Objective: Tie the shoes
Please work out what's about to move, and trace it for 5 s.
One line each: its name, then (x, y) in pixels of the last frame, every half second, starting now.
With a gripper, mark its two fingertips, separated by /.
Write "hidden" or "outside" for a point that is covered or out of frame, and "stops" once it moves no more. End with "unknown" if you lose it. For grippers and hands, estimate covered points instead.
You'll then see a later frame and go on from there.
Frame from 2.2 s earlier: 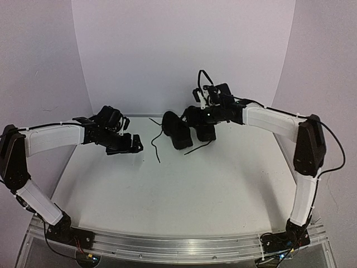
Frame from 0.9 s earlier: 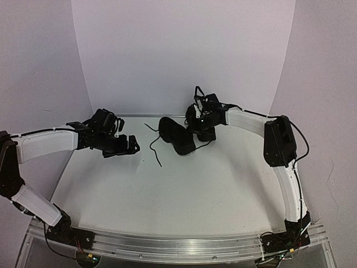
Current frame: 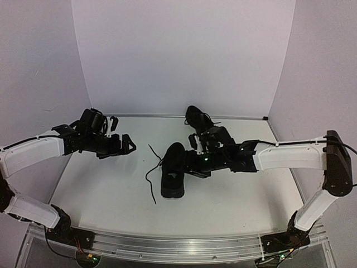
black lace-up shoe: (173, 170) (173, 170) (173, 175) (175, 189) (178, 199) stops
left gripper: (136, 149)/(136, 146) (141, 158)/(140, 155) (141, 163)/(141, 160) (137, 170)/(137, 167) (136, 178)/(136, 175) (140, 183)/(140, 179) (140, 190)/(140, 186) (140, 189)/(142, 186) (138, 182)/(143, 179) (141, 178)/(144, 176) (152, 163)/(153, 161)
right gripper: (180, 170)/(181, 166) (179, 170)/(180, 166) (182, 174)/(182, 169) (189, 188)/(187, 183) (190, 197)/(189, 191) (184, 194)/(184, 188) (183, 176)/(182, 171) (183, 172)/(182, 168) (183, 173)/(182, 169) (182, 174)/(182, 170) (186, 168)/(186, 164)

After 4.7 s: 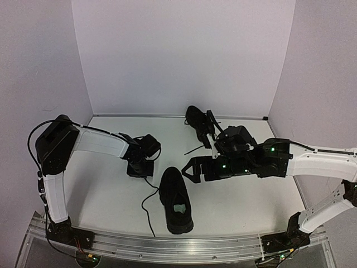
left gripper: (143, 177)/(145, 176) (159, 150)/(161, 147) (166, 123)/(166, 121) (166, 114)/(166, 111) (167, 104)/(167, 102) (170, 93)/(170, 90) (173, 94)/(173, 90) (165, 125)/(165, 121) (149, 168)/(151, 164) (149, 190)/(153, 186) (149, 213)/(156, 209)
right gripper: (182, 174)/(182, 170) (190, 162)/(189, 159) (179, 152)/(178, 148) (168, 143)/(167, 139) (164, 137)/(163, 133) (165, 134)/(165, 131) (175, 130)/(175, 127) (212, 154)/(212, 150) (216, 175)/(215, 170) (211, 179)/(209, 173) (206, 182)/(203, 176)

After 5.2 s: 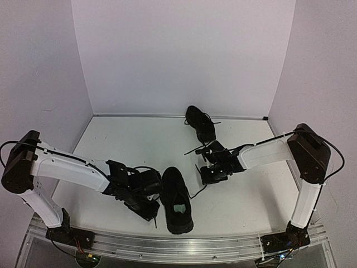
left gripper: (149, 221)/(157, 216) (152, 220)/(155, 219) (148, 197)/(149, 195) (142, 178)/(144, 175) (142, 182)/(143, 180) (148, 180)/(148, 178) (152, 163)/(153, 160) (152, 154)/(152, 151) (151, 153)/(151, 150) (155, 155)/(156, 153) (166, 164)/(167, 162)
right gripper: (204, 184)/(201, 176) (206, 178)/(205, 175) (208, 155)/(207, 152) (182, 130)/(181, 127) (148, 137)/(147, 133) (158, 153)/(157, 149) (175, 168)/(174, 163) (181, 181)/(177, 171) (183, 185)/(179, 172) stops

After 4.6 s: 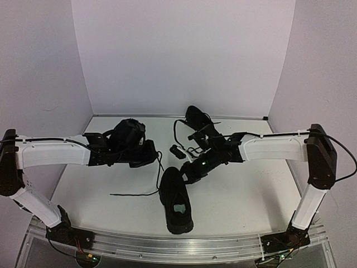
left gripper: (157, 156)/(158, 154) (168, 166)/(169, 164) (178, 175)/(178, 173) (176, 177)/(177, 175) (175, 180)/(175, 178) stops
right gripper: (184, 184)/(179, 173) (184, 184)/(180, 174) (184, 184)/(180, 175) (184, 187)/(180, 178) (184, 191)/(181, 181) (182, 194)/(179, 183) (177, 192)/(175, 184) (177, 192)/(175, 186) (176, 192)/(175, 188) stops

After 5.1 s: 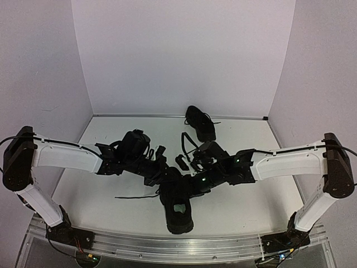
left gripper: (174, 181)/(175, 179) (175, 181)/(176, 179) (171, 182)/(176, 173) (159, 182)/(170, 169) (146, 185)/(147, 181) (130, 200)/(136, 197) (131, 200)/(136, 198) (133, 200)/(135, 199) (140, 201)/(141, 200) (150, 202)/(152, 201) (161, 204)/(162, 202)
right gripper: (175, 191)/(174, 189) (175, 190)/(174, 188) (182, 187)/(181, 185) (189, 193)/(189, 191) (202, 197)/(201, 194) (208, 197)/(208, 194) (208, 197)/(208, 195) (208, 197)/(208, 195) (205, 198)/(205, 195) (198, 197)/(198, 195) (192, 197)/(191, 195)

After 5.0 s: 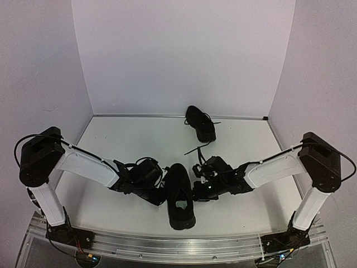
black lace-up shoe: (180, 197) (177, 191) (176, 190) (176, 190) (176, 190) (176, 190) (176, 190) (176, 190) (176, 190) (174, 189) (173, 189)
left gripper: (161, 204)/(162, 202) (159, 198)/(161, 196) (158, 186)/(160, 184) (140, 171)/(142, 169) (112, 167)/(114, 165) (106, 172)/(107, 170) (113, 177)/(117, 173) (135, 177)/(137, 173) (152, 185)/(155, 181) (157, 186)/(159, 183) (154, 190)/(156, 188)
right gripper: (192, 197)/(191, 195) (188, 192)/(188, 190) (195, 184)/(195, 182) (218, 179)/(218, 177) (242, 184)/(243, 182) (268, 192)/(268, 189) (257, 192)/(256, 188) (221, 189)/(219, 185) (194, 195)/(193, 191) (186, 194)/(185, 191) (186, 194)/(186, 192)

